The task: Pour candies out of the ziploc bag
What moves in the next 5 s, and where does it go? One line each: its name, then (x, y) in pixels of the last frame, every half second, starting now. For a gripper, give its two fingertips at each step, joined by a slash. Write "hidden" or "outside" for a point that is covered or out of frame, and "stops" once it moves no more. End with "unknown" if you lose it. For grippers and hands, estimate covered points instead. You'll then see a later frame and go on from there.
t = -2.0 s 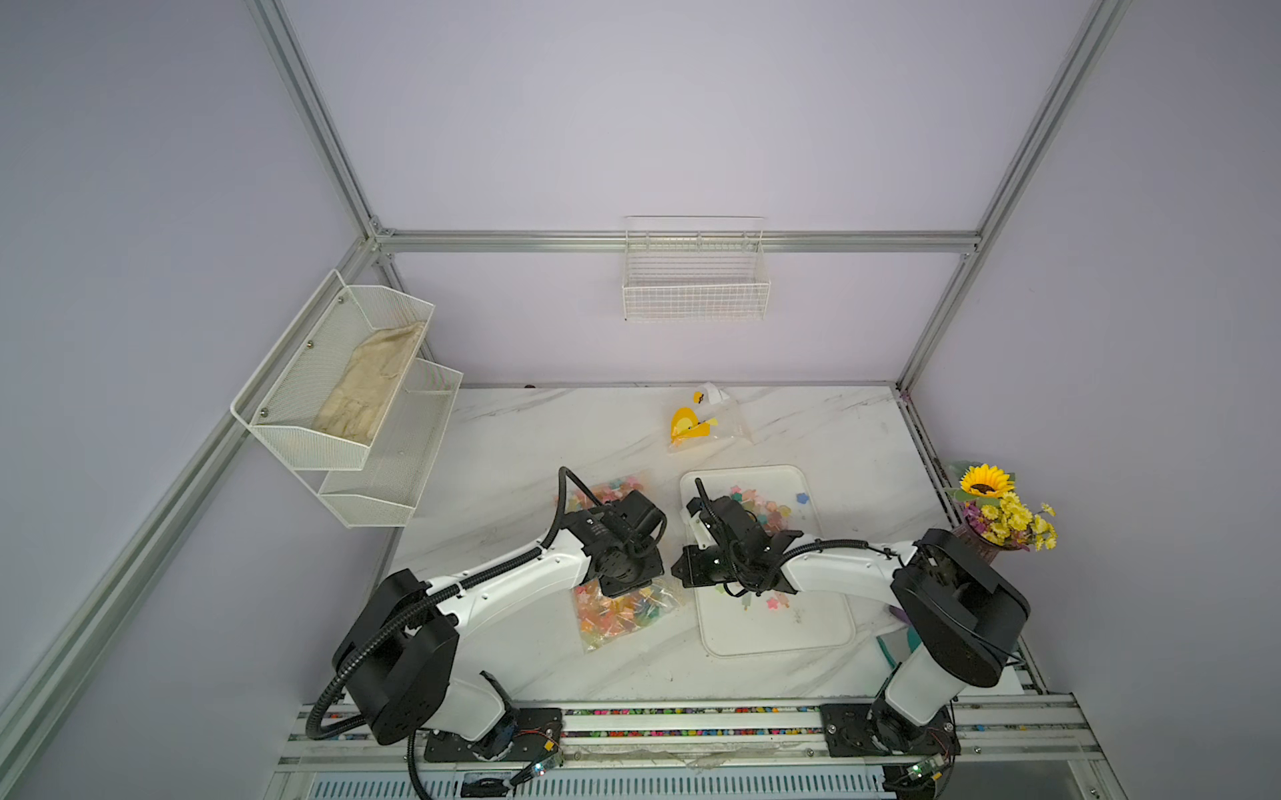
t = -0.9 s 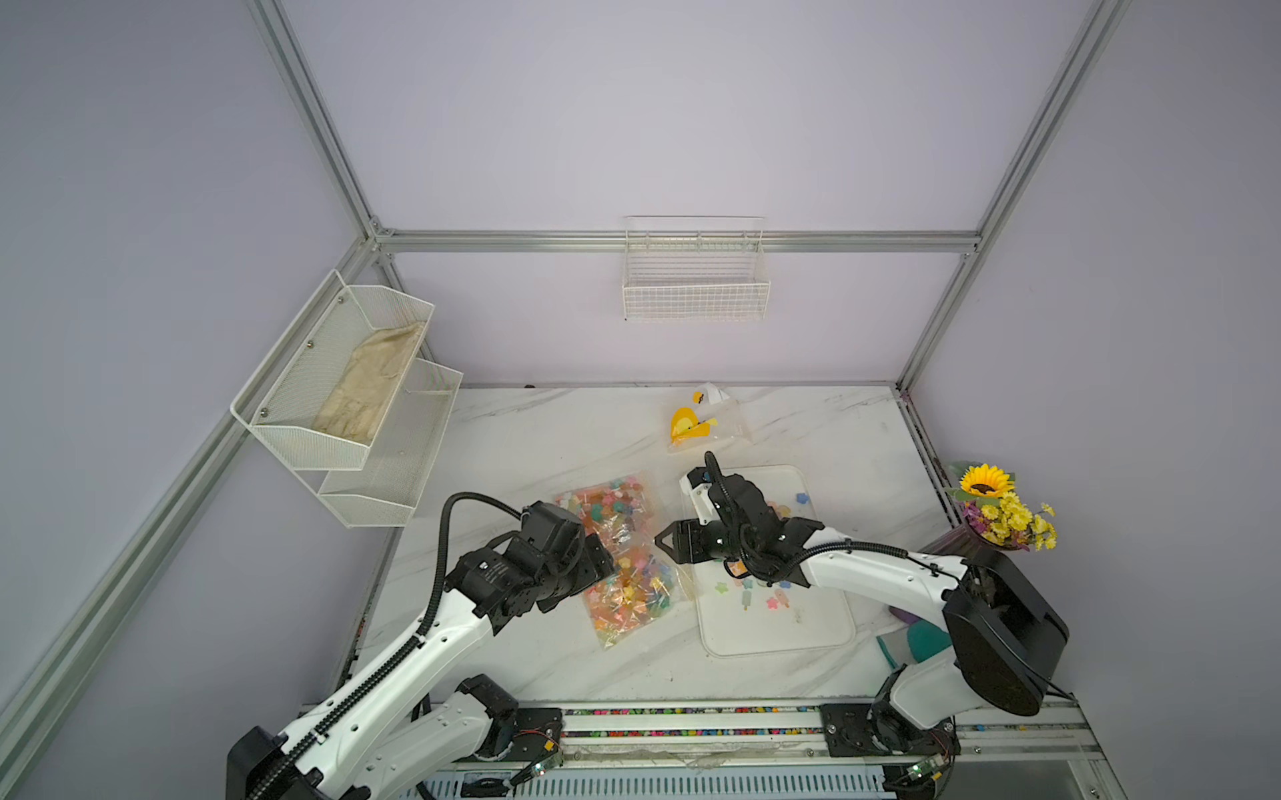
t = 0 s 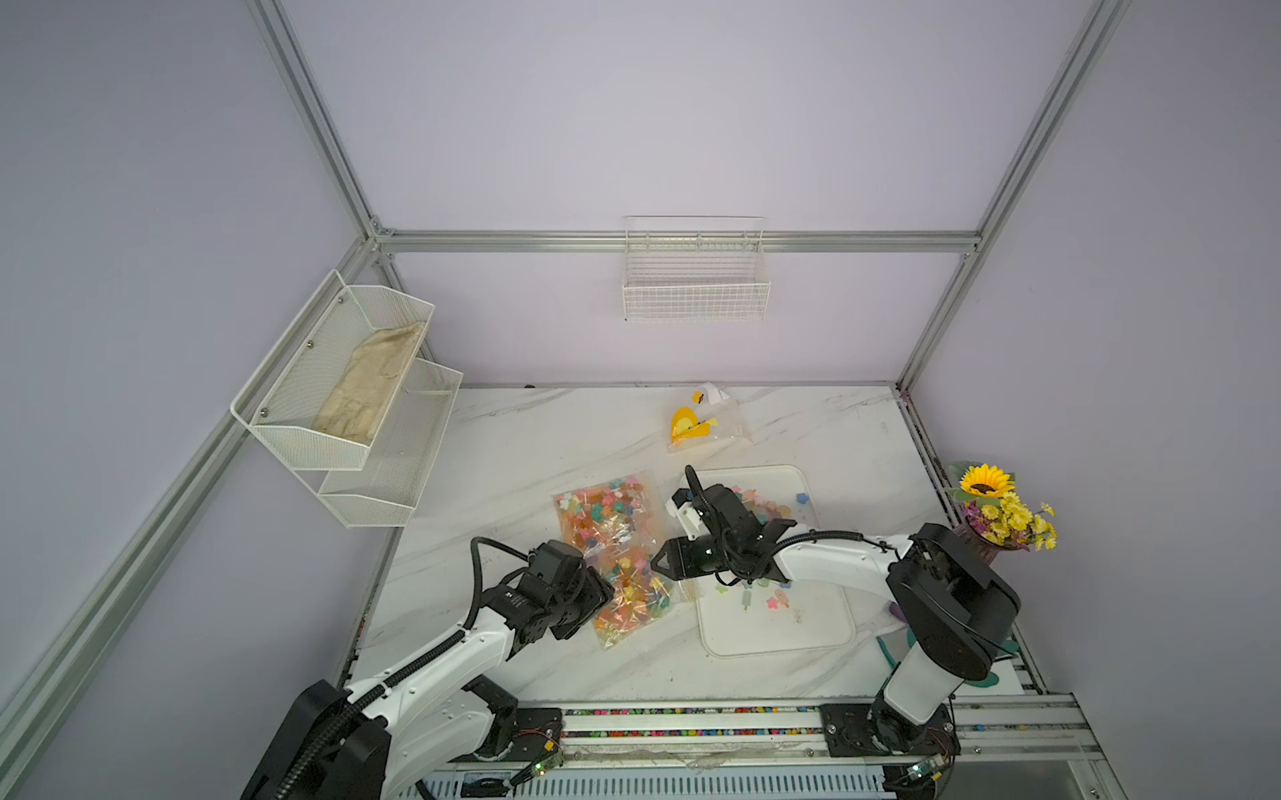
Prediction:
ziploc bag of candies: (631, 596) (631, 594) (629, 594) (629, 592) (630, 591) (628, 594) (628, 594) (628, 590) (627, 586) (629, 568) (646, 550)
robot's left gripper: (588, 612)/(612, 590) (596, 601)/(606, 591) (598, 598)/(599, 598) (591, 588)/(592, 587) (585, 590)/(601, 579) (573, 606)/(594, 590) (591, 595)/(594, 591) (589, 589)/(589, 588) (588, 586)/(589, 586) (595, 561)/(596, 560) (615, 542)/(616, 541)
robot's right gripper: (651, 567)/(668, 564) (648, 567)/(664, 564) (644, 565)/(655, 563) (644, 568)/(646, 568) (644, 568)/(646, 567) (645, 568)/(646, 568) (645, 569)/(647, 569) (645, 570)/(647, 570) (640, 552)/(641, 552) (640, 538)/(641, 538) (655, 518)/(657, 518)

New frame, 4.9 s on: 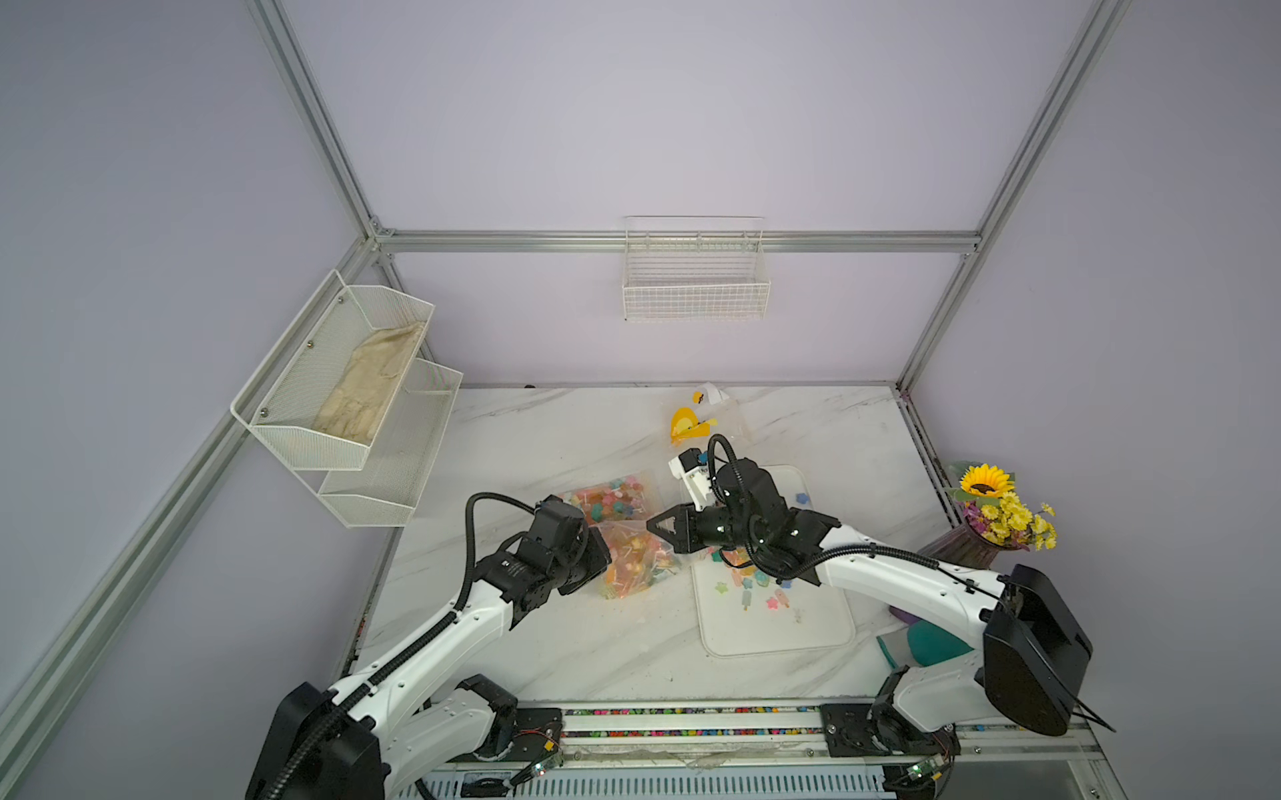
ziploc bag of candies: (638, 558) (676, 518) (698, 515) (715, 519) (723, 524) (725, 529) (727, 534) (731, 534) (735, 534) stops
robot's left gripper: (608, 553)/(609, 553) (649, 507)/(650, 507) (675, 494)/(675, 494) (686, 482)/(687, 481) (695, 480)/(695, 480) (694, 487)/(695, 487) (705, 488)/(705, 488) (715, 486)/(716, 486) (723, 487)/(723, 487) (731, 481)/(732, 481) (735, 477)/(736, 477)
robot's right gripper: (648, 525)/(650, 524) (707, 502)/(709, 502) (732, 506)/(733, 506) (746, 511)/(747, 512) (751, 518)/(752, 518) (754, 520)/(756, 521) (755, 530)/(757, 531) (757, 529)/(759, 530) (759, 528)/(761, 528) (763, 522)/(764, 523) (765, 517)/(767, 518)

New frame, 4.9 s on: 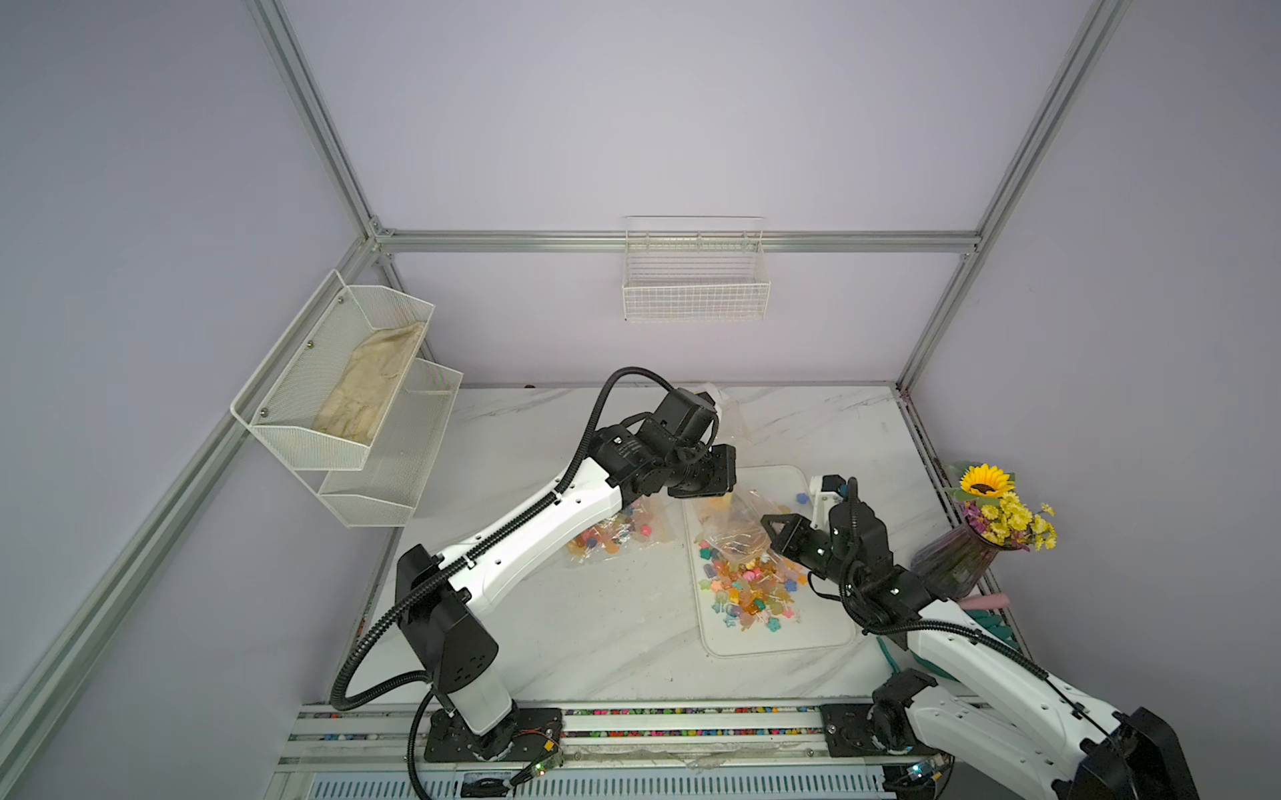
ziploc bag of candies: (741, 530) (745, 531) (748, 531) (745, 529) (744, 525) (754, 525) (763, 522) (763, 508) stops
robot's left gripper: (735, 478)/(736, 478) (736, 475)/(737, 475) (740, 467)/(741, 467) (741, 468)/(742, 468) (741, 469)/(742, 469) (751, 481)/(752, 482) (758, 507)/(758, 508) (759, 519)/(759, 520) (764, 518)/(764, 519) (771, 510)/(771, 511) (760, 504)/(759, 504)
robot's right gripper: (765, 519)/(767, 520) (769, 515)/(772, 517) (778, 517)/(792, 525) (804, 464)/(820, 474) (804, 457)/(823, 469) (801, 437)/(825, 454) (780, 411)/(799, 437) (768, 401)/(787, 425) (767, 411)/(786, 437) (741, 430)/(755, 452) (736, 446)/(748, 466)

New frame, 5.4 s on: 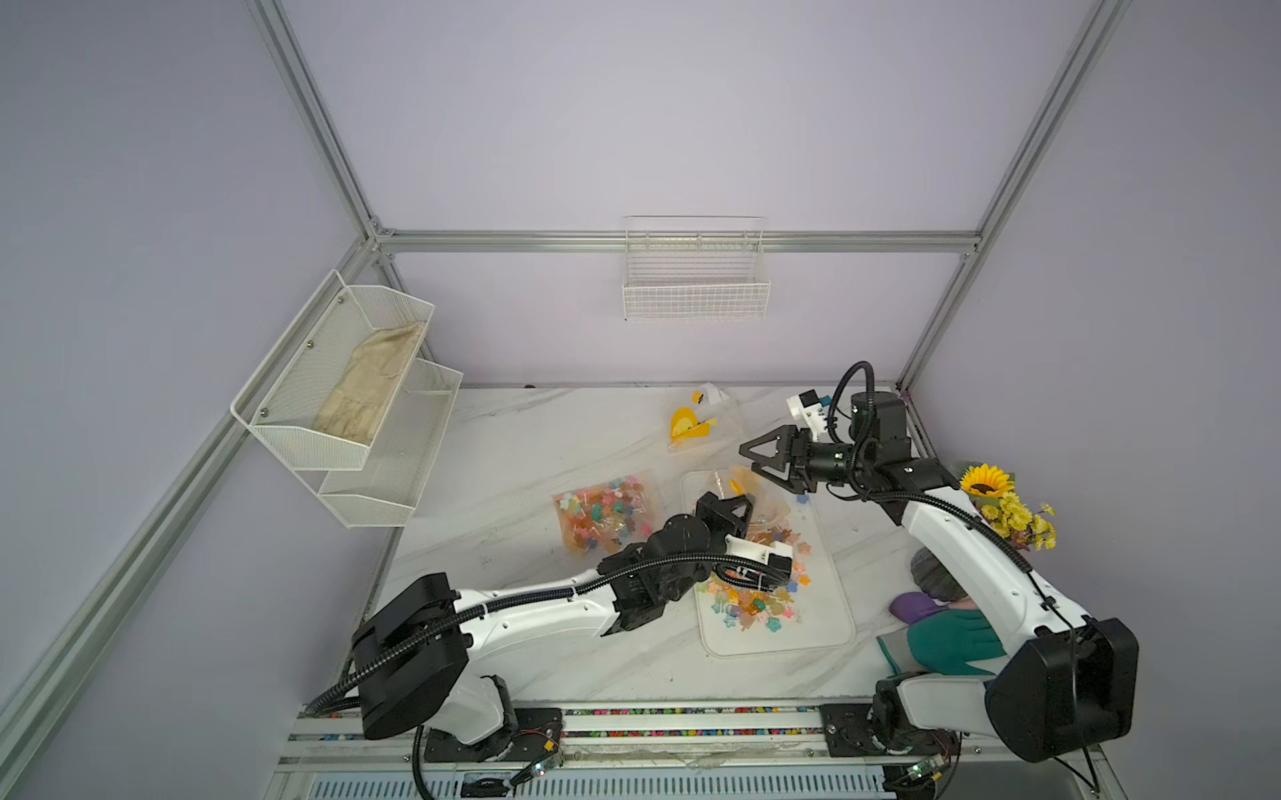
ziploc bag of candies: (757, 506) (757, 506) (757, 510) (752, 512) (751, 504) (745, 502) (702, 479) (649, 456) (595, 435) (599, 433) (610, 431)
robot's left gripper: (754, 498)/(754, 498) (755, 502)/(755, 503) (754, 502)/(754, 503) (745, 501)/(745, 502) (741, 489)/(741, 495) (700, 435)/(727, 483) (595, 399)/(652, 427) (537, 409)/(601, 425) (503, 425)/(571, 435) (518, 429)/(583, 438) (538, 465)/(597, 468)
robot's right gripper: (741, 449)/(753, 466) (715, 447)/(744, 452) (721, 467)/(739, 467) (742, 462)/(744, 462) (763, 447)/(766, 447) (760, 442)/(762, 442) (725, 427)/(727, 427) (655, 410)/(657, 410) (564, 398)/(565, 398) (625, 440)/(629, 441) (647, 410)/(666, 415)

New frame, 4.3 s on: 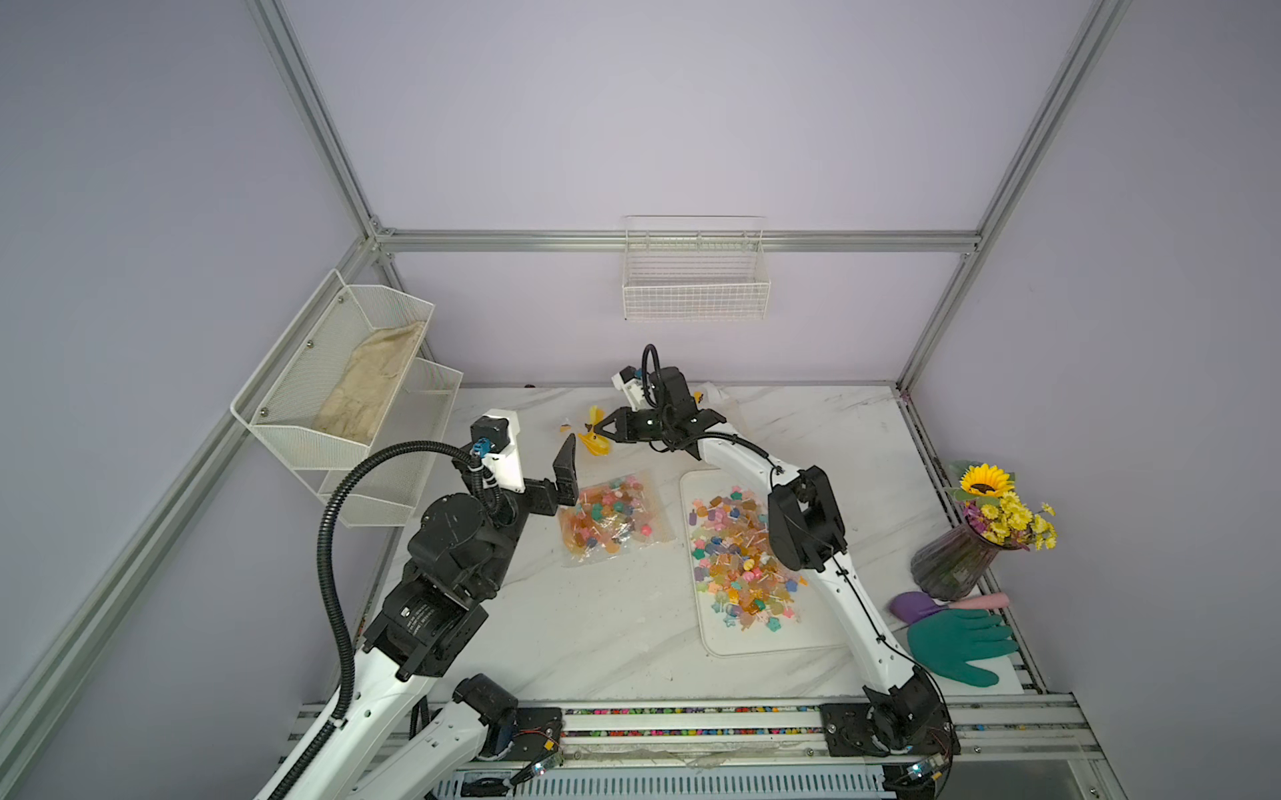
robot's left gripper: (509, 427)/(575, 436) (530, 450)/(591, 454) (560, 490)/(606, 484) (618, 502)/(658, 492) (644, 503)/(672, 497) (639, 497)/(665, 495) (642, 496)/(665, 498) (643, 493)/(663, 496) (646, 495)/(659, 498) stops
robot's right gripper: (594, 429)/(595, 429) (643, 419)/(656, 423) (694, 377)/(733, 388) (759, 413)/(805, 432) (790, 434)/(839, 455) stops

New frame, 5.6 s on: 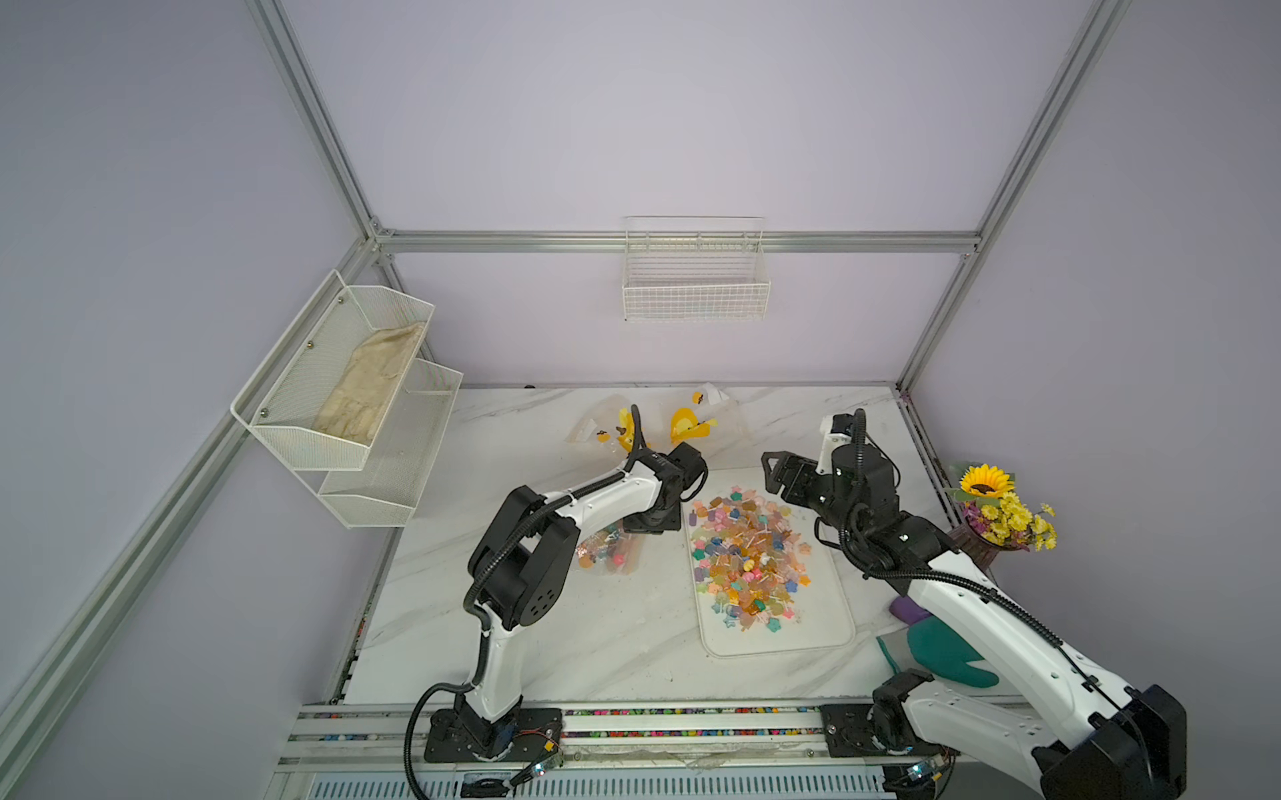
robot's left gripper: (649, 527)/(649, 527) (656, 556)/(657, 556) (648, 547)/(662, 547) (649, 549)/(663, 550) (644, 558)/(657, 561) stops
robot's right gripper: (763, 456)/(802, 467) (732, 491)/(767, 499) stops

